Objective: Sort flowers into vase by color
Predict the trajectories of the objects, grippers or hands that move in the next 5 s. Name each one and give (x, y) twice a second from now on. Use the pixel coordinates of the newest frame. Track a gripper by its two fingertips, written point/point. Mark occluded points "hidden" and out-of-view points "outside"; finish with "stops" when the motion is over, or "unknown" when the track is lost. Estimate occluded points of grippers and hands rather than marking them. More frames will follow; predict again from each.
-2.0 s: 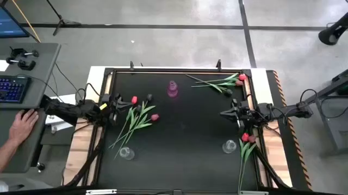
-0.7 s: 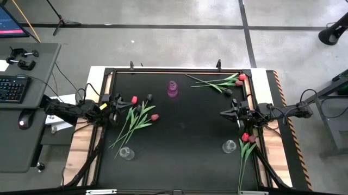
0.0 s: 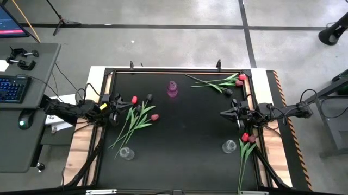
right gripper: (220, 114)/(220, 113) (220, 114)/(220, 113) (220, 114)/(220, 113) (220, 114)/(220, 113) (220, 114)/(220, 113) (220, 114)/(220, 113) (220, 114)/(220, 113) (224, 107)/(224, 106) (228, 89)/(229, 88) (219, 76)/(223, 72) (222, 81)/(225, 74)

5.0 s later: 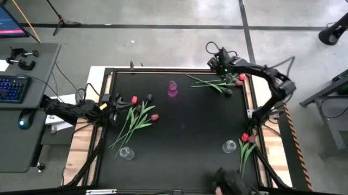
red tulip: (225, 81) (225, 81) (223, 80) (222, 80) (216, 75) (204, 65) (192, 55) (183, 49) (178, 50) (175, 50) (174, 52)
black tulip: (214, 86) (214, 86) (215, 88) (215, 90) (216, 91) (217, 93) stops
right gripper: (222, 81)/(225, 74) (225, 83)/(227, 77) (224, 82)/(225, 77) (222, 80)/(224, 77) (217, 77)/(218, 75) (204, 71)/(205, 69) (191, 65)/(192, 64) (181, 62)/(181, 60) (176, 62)/(176, 61) (173, 62)/(173, 60) (172, 63)/(172, 62)

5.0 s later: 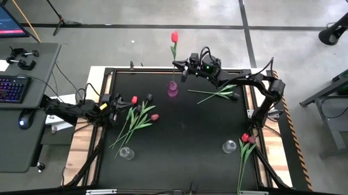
red tulip: (174, 52) (171, 62) (175, 67) (177, 66) stops
right gripper: (172, 63)/(172, 62) (170, 72)/(171, 70) (174, 78)/(176, 74) (191, 84)/(196, 75) (211, 94)/(214, 84) (224, 110)/(227, 104) (232, 132)/(238, 130) (237, 149)/(245, 151) (236, 159)/(245, 161) (236, 165)/(245, 166) (236, 163)/(244, 165)

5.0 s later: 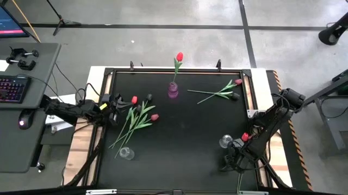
red tulip: (243, 156) (241, 156) (241, 155) (240, 155) (240, 155) (240, 152) (237, 143) (227, 124) (213, 103) (199, 82) (190, 64)
right gripper: (236, 163)/(244, 165) (236, 161)/(243, 162) (237, 158)/(241, 159) (239, 156)/(240, 157) (239, 154)/(240, 155) (239, 153)/(241, 154) (237, 145)/(238, 145) (226, 126)/(228, 126) (211, 106)/(213, 105) (197, 85)/(198, 84) (186, 68)/(187, 66)

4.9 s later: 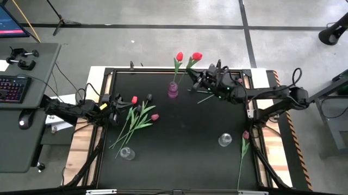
red tulip: (189, 66) (188, 60) (180, 64) (177, 64) (176, 66) (177, 68) (177, 71) stops
left gripper: (133, 103)/(133, 105) (133, 103)/(133, 105) (133, 103)/(133, 105) (133, 103)/(133, 105) (133, 103)/(133, 105) (133, 103)/(133, 105) (133, 103)/(133, 105) (128, 100)/(129, 104) (121, 96)/(123, 103) (117, 94)/(119, 103) (121, 105)/(128, 111)
right gripper: (186, 70)/(186, 68) (185, 64)/(186, 62) (177, 66)/(178, 64) (175, 66)/(175, 64) (175, 69)/(176, 67) (176, 71)/(178, 68) (178, 76)/(182, 68) (183, 87)/(188, 77) (191, 100)/(193, 91) (196, 111)/(197, 103) (192, 112)/(195, 105)

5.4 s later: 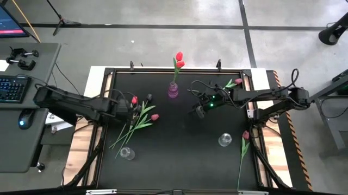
red tulip: (127, 118) (127, 117) (127, 114) (135, 91) (152, 60) (159, 54) (159, 54) (159, 54) (160, 57) (161, 64) (163, 71)
left gripper: (125, 114)/(134, 117) (126, 116)/(132, 118) (127, 113)/(128, 114) (136, 92)/(138, 93) (156, 63)/(157, 65) (163, 57)/(164, 58) (162, 57)/(163, 59) (162, 57)/(163, 58) (162, 60)/(164, 63) (162, 66)/(164, 70) (161, 72)/(165, 78)

